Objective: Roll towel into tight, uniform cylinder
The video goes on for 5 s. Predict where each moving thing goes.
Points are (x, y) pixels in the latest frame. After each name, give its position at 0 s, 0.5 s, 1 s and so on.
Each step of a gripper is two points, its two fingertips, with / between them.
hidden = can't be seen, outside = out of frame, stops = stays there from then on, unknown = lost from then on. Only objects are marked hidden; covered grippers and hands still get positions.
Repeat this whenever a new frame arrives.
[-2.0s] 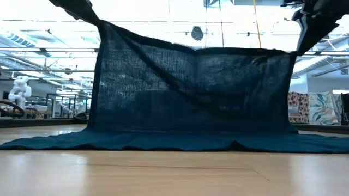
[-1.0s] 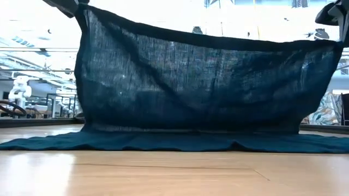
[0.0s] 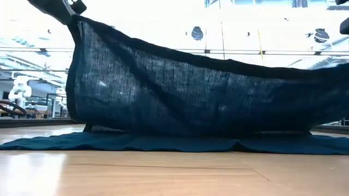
dark teal towel: (191, 103) (180, 115) (178, 117) (174, 116) (174, 118) (179, 127) (184, 137) (187, 142) (178, 140) (169, 129) (166, 123)
robot's left gripper: (71, 24)/(70, 23) (67, 48)/(67, 48) (69, 48)/(69, 48) (70, 48)/(70, 48) (67, 47)/(66, 47) (68, 61)/(48, 54) outside outside outside (51, 64)/(51, 64) (61, 69)/(60, 69)

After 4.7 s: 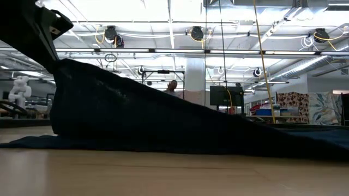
dark teal towel: (166, 123) (166, 123) (166, 123) (169, 121) (171, 121) (169, 123) (203, 107) (210, 109) (213, 112) (213, 113) (203, 114)
robot's left gripper: (56, 67)/(56, 67) (61, 71)/(60, 71) (61, 70)/(60, 70) (61, 70)/(60, 70) (65, 69)/(65, 69) (74, 60)/(73, 60) (106, 46)/(106, 46) (123, 52)/(123, 52) (138, 49)/(138, 50) (120, 64)/(120, 64) (111, 52)/(111, 52)
robot's right gripper: outside outside outside outside outside outside outside (341, 62)/(341, 62) (342, 63)/(342, 63) (343, 63)/(343, 63) (330, 54)/(330, 54)

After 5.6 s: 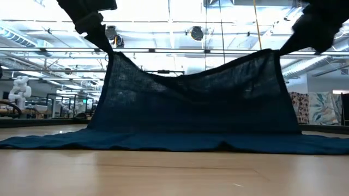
dark teal towel: (190, 114) (187, 112) (187, 116) (183, 114) (180, 116) (180, 119) (180, 120) (179, 119) (190, 120) (201, 122) (210, 123)
robot's left gripper: (112, 53)/(112, 53) (108, 56)/(108, 56) (101, 54)/(101, 54) (79, 60)/(78, 60) (65, 66)/(65, 66) (60, 76)/(59, 76) (45, 81)/(44, 81) (35, 78)/(33, 77) (22, 74)/(19, 72) (29, 75)/(5, 63) (44, 86)/(4, 70)
robot's right gripper: (280, 53)/(280, 53) (281, 59)/(281, 59) (289, 55)/(289, 55) (300, 52)/(300, 52) (303, 51)/(303, 51) stops

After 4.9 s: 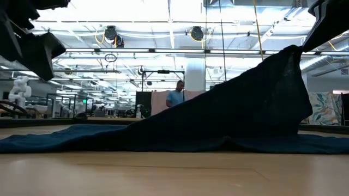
dark teal towel: (210, 123) (210, 124) (210, 126) (206, 124) (195, 117) (186, 112) (185, 113) (185, 114) (183, 115) (181, 115) (184, 117)
robot's left gripper: (49, 80)/(14, 62) outside outside outside (30, 94)/(29, 94) (92, 53)/(92, 53) (101, 51)/(101, 51) (88, 47)/(88, 47) (65, 51)/(65, 51) (46, 55)/(46, 55) (38, 86)/(38, 86)
robot's right gripper: (303, 51)/(303, 51) (303, 51)/(303, 51) (304, 51)/(304, 51) (306, 52)/(306, 52) (308, 53)/(308, 53) (296, 48)/(296, 48) (291, 49)/(291, 49) stops

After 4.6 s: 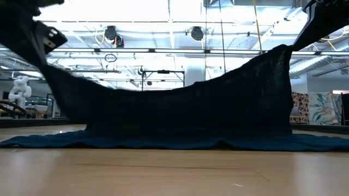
dark teal towel: (181, 115) (185, 118) (188, 120) (192, 123) (189, 122) (199, 126) (206, 128) (206, 128) (201, 130) (203, 122) (190, 123)
robot's left gripper: (42, 67)/(42, 67) (38, 86)/(38, 86) (33, 87)/(33, 87) (23, 96)/(22, 96) (16, 90)/(16, 90) (17, 84)/(4, 79) (26, 96)/(0, 88) (16, 143)/outside (4, 125)/(2, 125) outside outside
robot's right gripper: (293, 50)/(293, 50) (293, 50)/(293, 50) (293, 50)/(293, 50) (294, 50)/(294, 50) (295, 51)/(295, 51) (295, 51)/(295, 51) (295, 51)/(295, 51) (295, 51)/(295, 51) (295, 51)/(295, 51) (301, 53)/(301, 53) (303, 54)/(303, 54)

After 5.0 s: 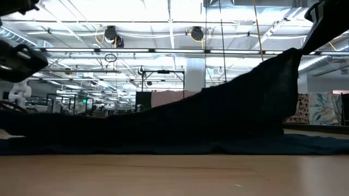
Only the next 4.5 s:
dark teal towel: (190, 123) (179, 120) (168, 113) (171, 105) (172, 103) (166, 103) (165, 106) (163, 101) stops
robot's left gripper: outside outside outside (55, 45)/(55, 45) (40, 43)/(40, 43) (24, 28)/(24, 28) (19, 36)/(19, 36) (30, 33)/(30, 33) (16, 27)/(16, 27) (13, 40)/(13, 40)
robot's right gripper: (303, 54)/(303, 54) (302, 53)/(302, 53) (303, 52)/(303, 52) (295, 49)/(295, 49) (294, 48)/(294, 48) (295, 48)/(295, 48) (295, 48)/(295, 48) (298, 47)/(298, 47) (300, 36)/(300, 36) (302, 37)/(302, 37)

